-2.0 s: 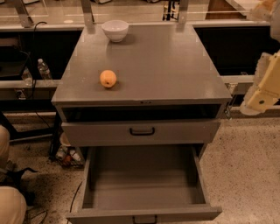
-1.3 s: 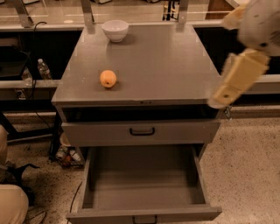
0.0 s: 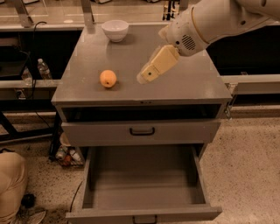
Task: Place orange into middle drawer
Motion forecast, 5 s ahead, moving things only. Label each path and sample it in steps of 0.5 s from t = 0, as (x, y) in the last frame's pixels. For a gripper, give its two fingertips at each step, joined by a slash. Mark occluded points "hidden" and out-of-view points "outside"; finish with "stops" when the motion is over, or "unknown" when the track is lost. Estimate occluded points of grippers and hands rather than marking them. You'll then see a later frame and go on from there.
orange: (108, 79) (108, 79) (108, 79) (108, 79) (108, 79) (108, 79) (108, 79) (112, 79) (122, 79) (126, 91) (129, 102)
robot gripper: (140, 80)/(161, 33) (131, 82)/(153, 40) (118, 84)/(143, 46) (108, 86)/(133, 51) (101, 88)/(125, 56) (96, 88)/(116, 62) (97, 83)/(105, 72) (100, 82)/(109, 72) (110, 83)/(119, 72) (112, 94)/(122, 83) (114, 106)/(124, 95)

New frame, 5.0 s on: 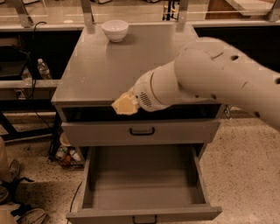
orange: (129, 102) (131, 137) (133, 157) (134, 166) (136, 166) (137, 166) (138, 168) (140, 168) (138, 168) (135, 168) (132, 170)
robot gripper: (114, 106)/(124, 95) (117, 140)/(127, 129) (120, 159)/(129, 149) (121, 168)/(130, 158) (124, 167)/(132, 158) (127, 167)/(134, 159) (129, 170)/(136, 161) (131, 171)/(137, 162) (130, 170)/(136, 161) (127, 170)/(133, 161) (124, 172)/(130, 163)

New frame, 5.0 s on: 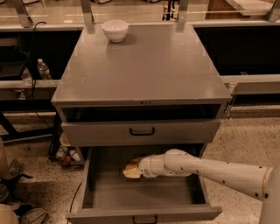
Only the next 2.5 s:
orange: (132, 170) (131, 171) (133, 172) (133, 174) (133, 176) (133, 178)
robot gripper: (124, 172)/(130, 163) (124, 174)/(130, 164) (125, 175)/(132, 165) (126, 179)/(140, 162) (127, 183)/(147, 160) (128, 185)/(153, 158)

